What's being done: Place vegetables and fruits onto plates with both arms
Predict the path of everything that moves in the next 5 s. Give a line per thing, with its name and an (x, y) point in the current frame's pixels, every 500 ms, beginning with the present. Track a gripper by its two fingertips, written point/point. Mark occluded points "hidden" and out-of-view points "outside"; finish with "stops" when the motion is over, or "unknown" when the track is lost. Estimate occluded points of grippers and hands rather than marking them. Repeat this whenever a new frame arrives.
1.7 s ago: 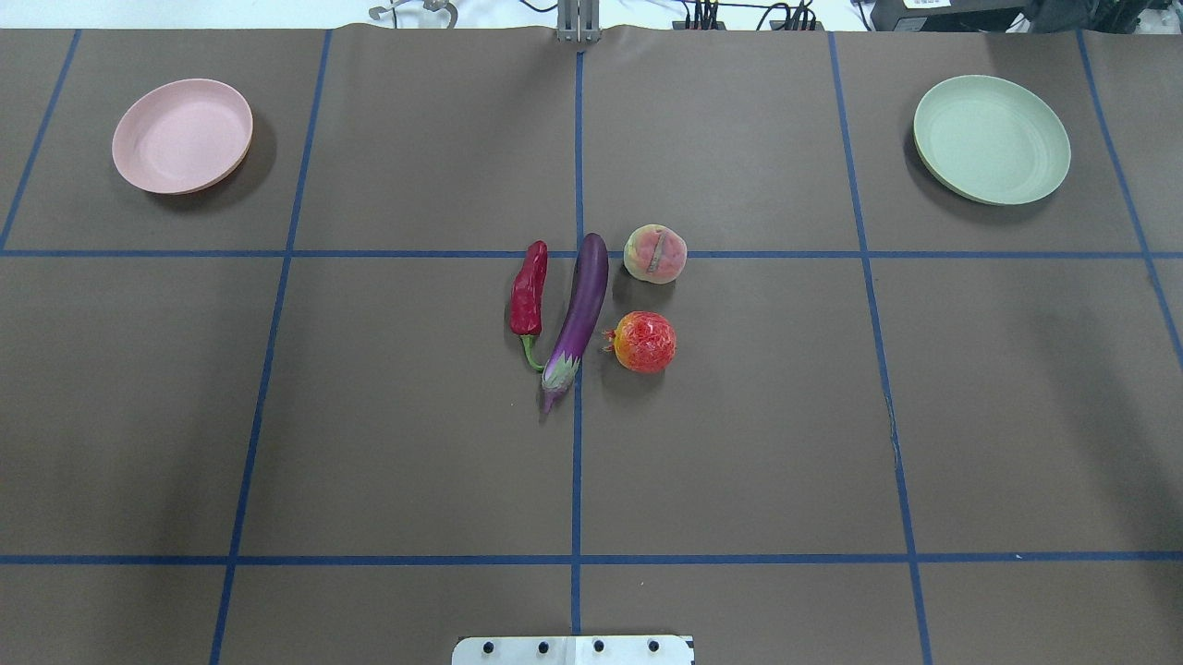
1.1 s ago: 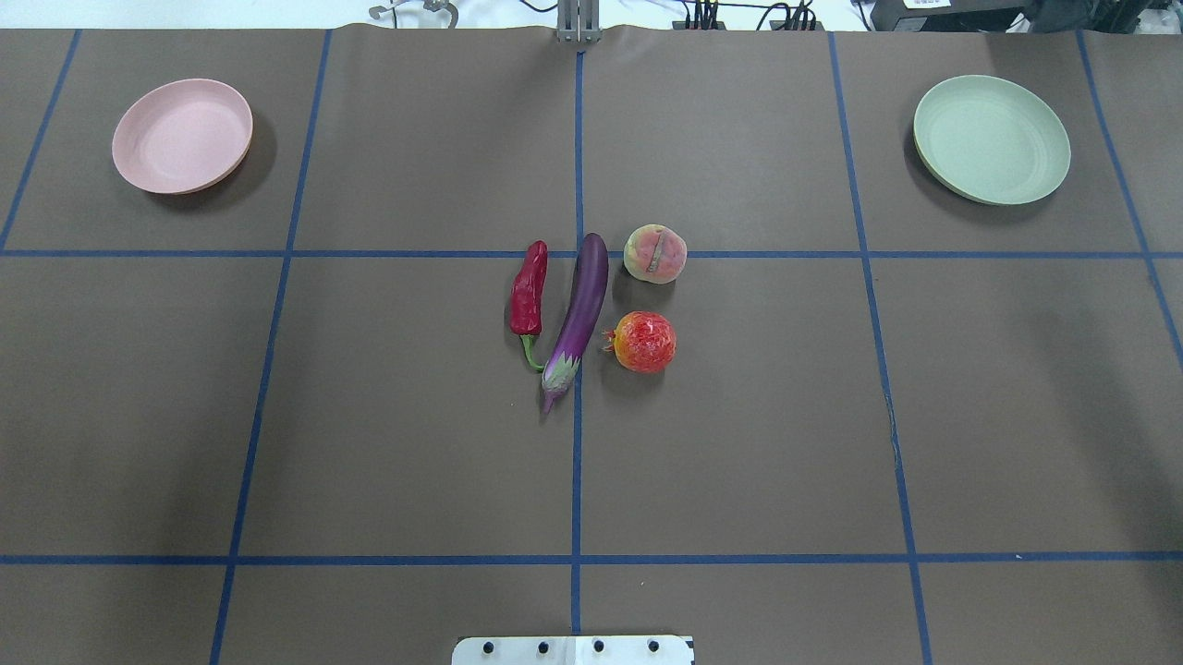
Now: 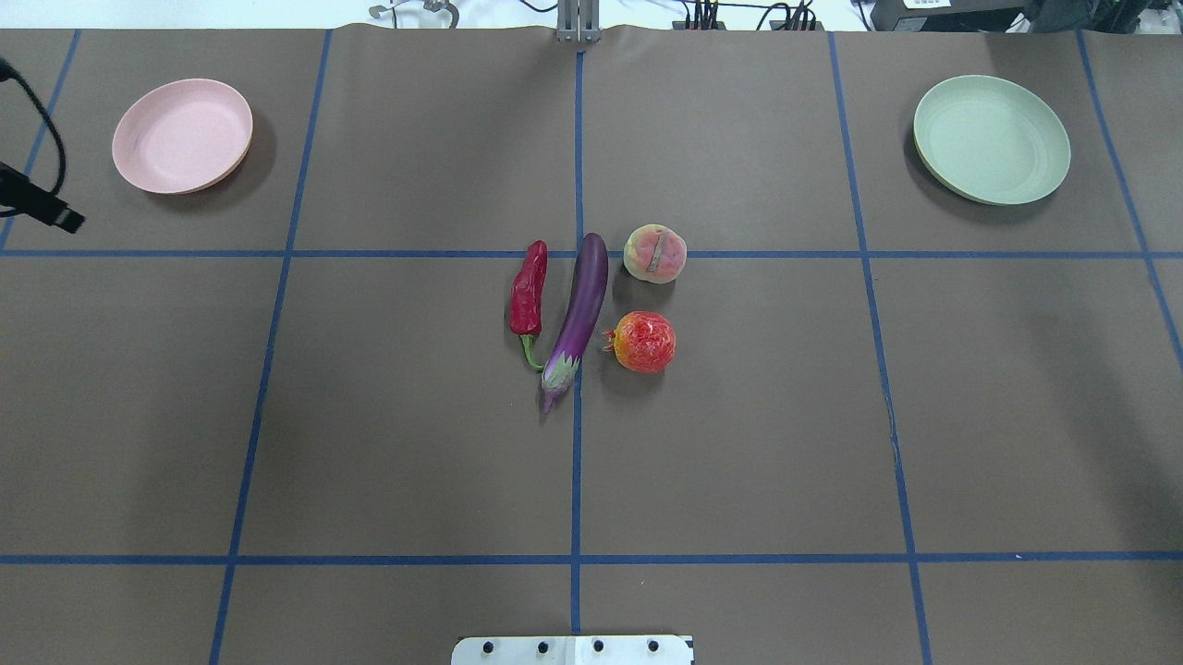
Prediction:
red chili pepper: (529, 297) (529, 297) (529, 297) (529, 297) (529, 297) (529, 297) (525, 290) (486, 223) (408, 160) (299, 113) (212, 99)
robot's left gripper: (18, 192)/(77, 226) (269, 223)/(332, 242) (416, 245)/(482, 254) (487, 253)/(551, 260) (494, 259)/(548, 265) (502, 274)/(546, 279) (520, 263)/(537, 265) (482, 201)/(500, 201) (410, 136)/(428, 136) (294, 83)/(312, 85) (178, 53)/(197, 55)
robot's right gripper: outside outside outside outside outside outside outside outside (1037, 171)/(1110, 170) (877, 169)/(952, 171) (757, 184)/(828, 190)

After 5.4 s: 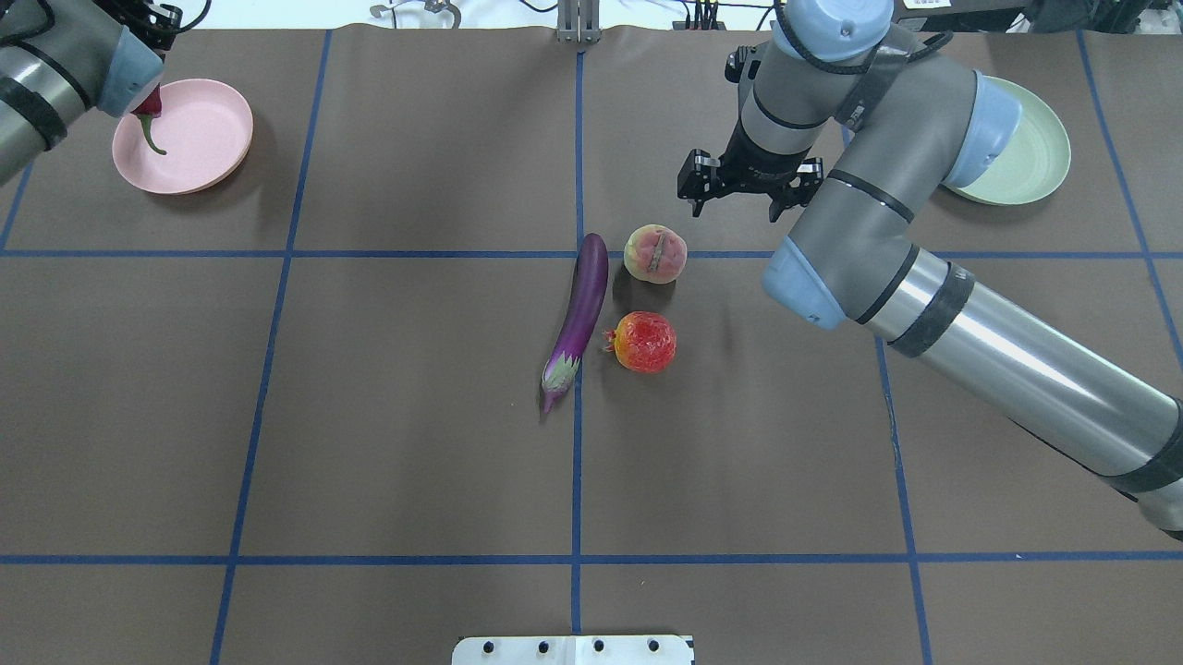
red chili pepper: (146, 89) (150, 100) (153, 111) (157, 122) (157, 132) stops
pink-yellow peach: (654, 253) (654, 253) (654, 253) (654, 253) (654, 253) (654, 253) (654, 253) (654, 253) (646, 238) (668, 184) (777, 150)
robot's left gripper: (141, 60)/(161, 64) (150, 94)/(169, 100) (119, 97)/(168, 117) (102, 90)/(169, 118) (110, 81)/(179, 107) (129, 83)/(197, 106) (131, 82)/(198, 104) (134, 79)/(202, 101) (177, 71)/(245, 88) (314, 121)/(378, 125) (468, 214)/(535, 205)
robot's right gripper: (699, 212)/(769, 217) (669, 243)/(737, 246) (645, 240)/(714, 243) (631, 228)/(698, 231) (625, 227)/(691, 230) (622, 237)/(687, 239) (624, 251)/(688, 252) (623, 255)/(680, 258) (614, 237)/(671, 245) (633, 178)/(693, 190) (727, 134)/(788, 143)

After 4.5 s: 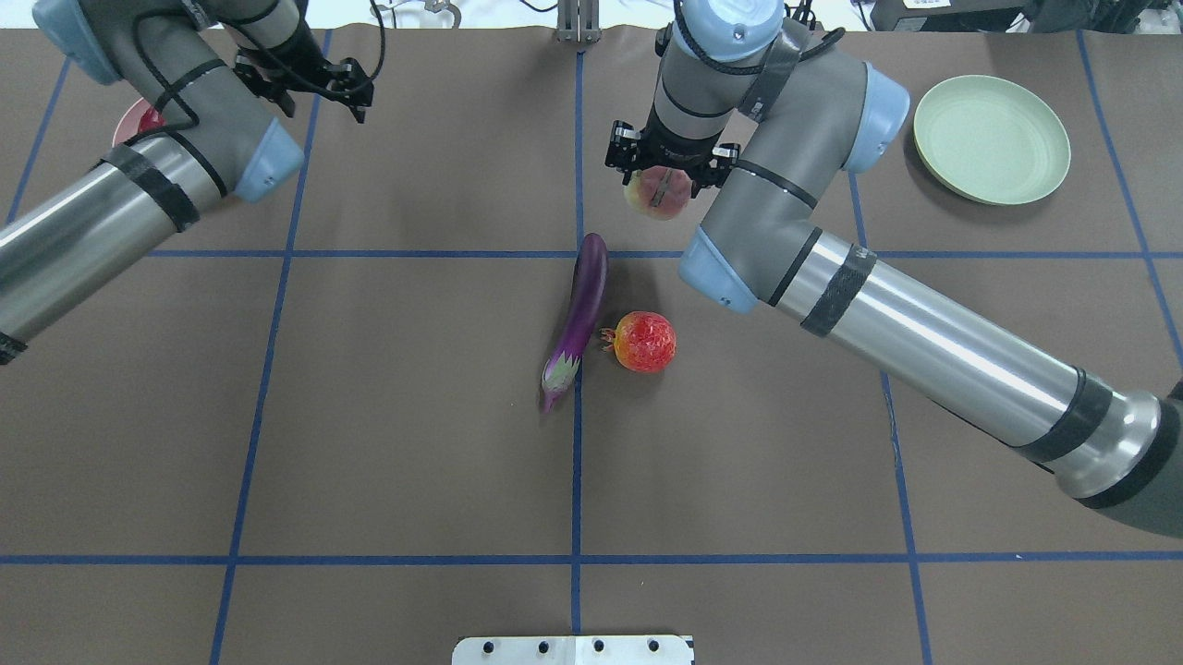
purple eggplant: (579, 320) (579, 320) (579, 320) (579, 320) (579, 320) (577, 320) (583, 313) (540, 252) (458, 178) (320, 143) (205, 108)
pink-yellow peach: (658, 187) (768, 153) (877, 119) (949, 101) (989, 95) (1012, 94) (1022, 101) (1009, 122) (994, 147) (1000, 159) (988, 164)
robot's left gripper: (300, 115)/(364, 121) (456, 205)/(523, 197) (545, 278)/(612, 267) (563, 292)/(628, 284) (553, 281)/(616, 274) (560, 288)/(610, 282) (577, 287)/(605, 284) (545, 216)/(574, 212) (464, 138)/(496, 138) (341, 104)/(371, 109) (227, 64)/(256, 72)
robot's right gripper: (630, 183)/(689, 195) (714, 137)/(774, 147) (845, 114)/(905, 115) (915, 106)/(973, 102) (955, 100)/(1012, 93) (981, 101)/(1036, 92) (990, 108)/(1045, 99) (984, 128)/(1037, 118) (962, 156)/(1014, 142) (958, 156)/(1014, 140) (937, 131)/(996, 113)

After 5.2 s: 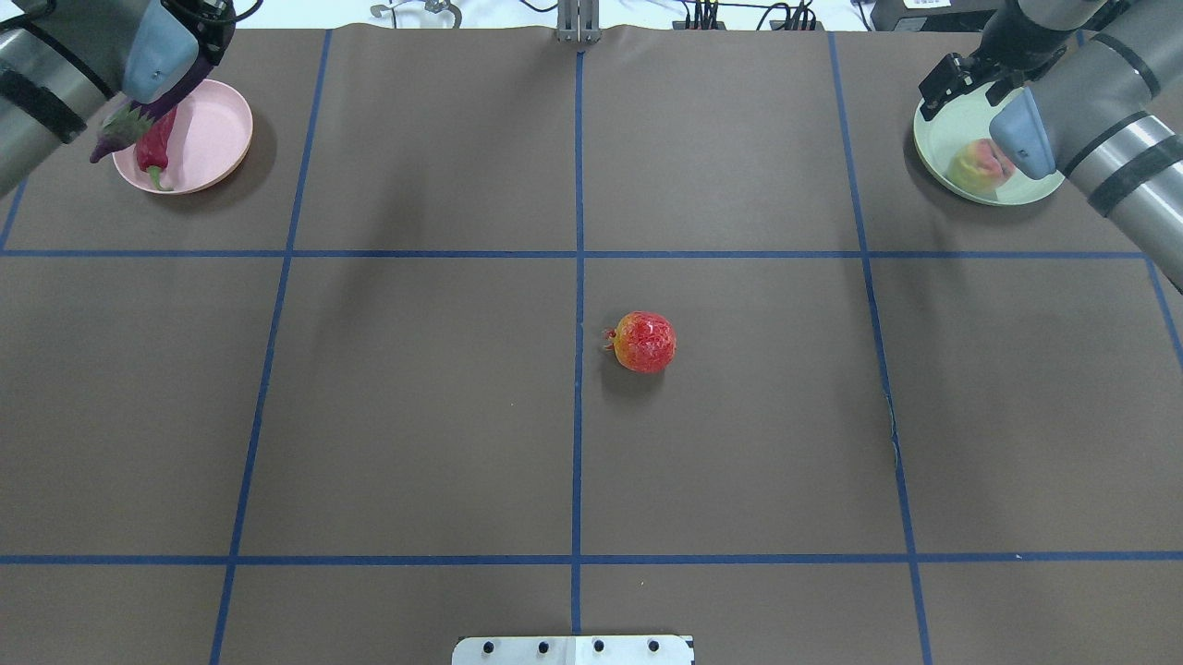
purple eggplant: (163, 94) (175, 105) (188, 117) (200, 127) stops
red pomegranate: (643, 342) (643, 342) (643, 342) (643, 342) (643, 342) (643, 342) (643, 342) (643, 342) (645, 322) (705, 258) (830, 162)
robot's left gripper: (193, 55)/(222, 64) (173, 62)/(201, 69) (189, 85)/(216, 94) (178, 79)/(233, 99) (180, 50)/(249, 72) (185, 38)/(255, 59) (182, 26)/(255, 45) (180, 26)/(254, 45) (182, 23)/(256, 42) (184, 20)/(258, 39) (143, 64)/(219, 83)
robot's right gripper: (925, 122)/(985, 107) (880, 130)/(948, 131) (811, 180)/(882, 188) (732, 251)/(804, 259) (643, 287)/(715, 296) (606, 295)/(676, 303) (602, 317)/(670, 322) (608, 331)/(675, 335) (616, 327)/(672, 331) (638, 242)/(697, 251) (778, 141)/(839, 142)

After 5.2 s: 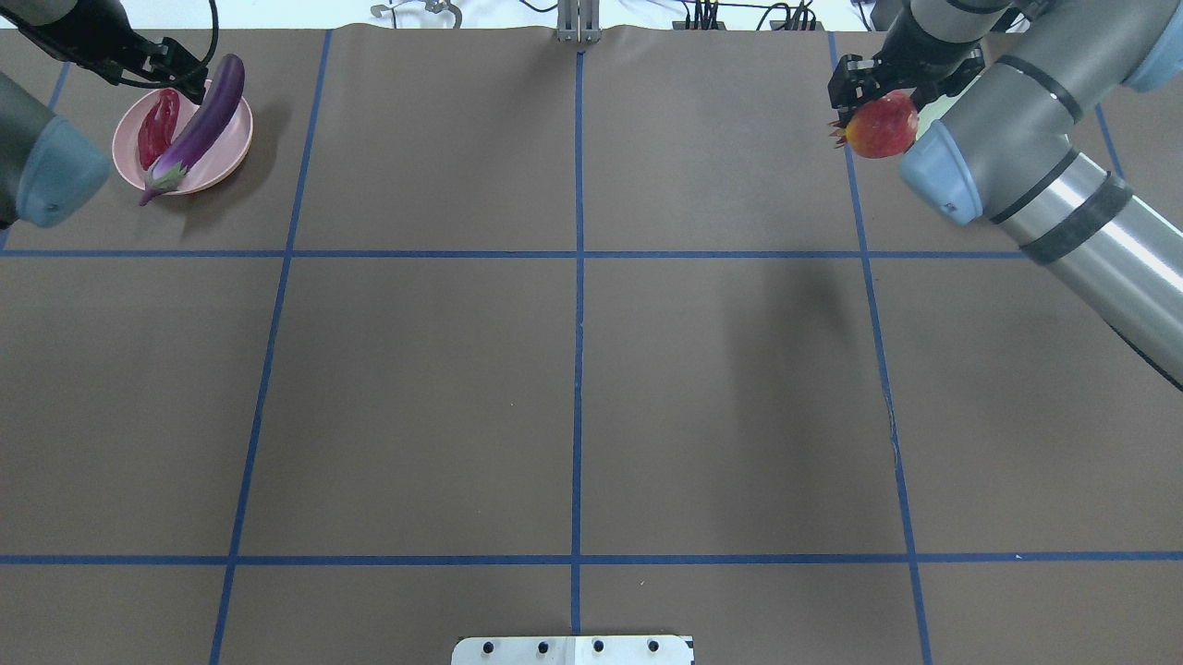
red pomegranate: (880, 124) (962, 98) (1015, 88) (1026, 94) (1008, 101) (997, 105) stops
robot's left gripper: (121, 80)/(198, 100) (84, 115)/(162, 135) (62, 140)/(141, 159) (61, 144)/(139, 163) (60, 145)/(139, 164) (52, 145)/(131, 164) outside/(74, 188) outside outside outside outside
robot's right gripper: (840, 122)/(900, 116) (942, 90)/(998, 77) (986, 93)/(1040, 79) (991, 101)/(1045, 85) (981, 86)/(1047, 68) (1043, 49)/(1120, 39) (1176, 108)/outside outside outside outside outside

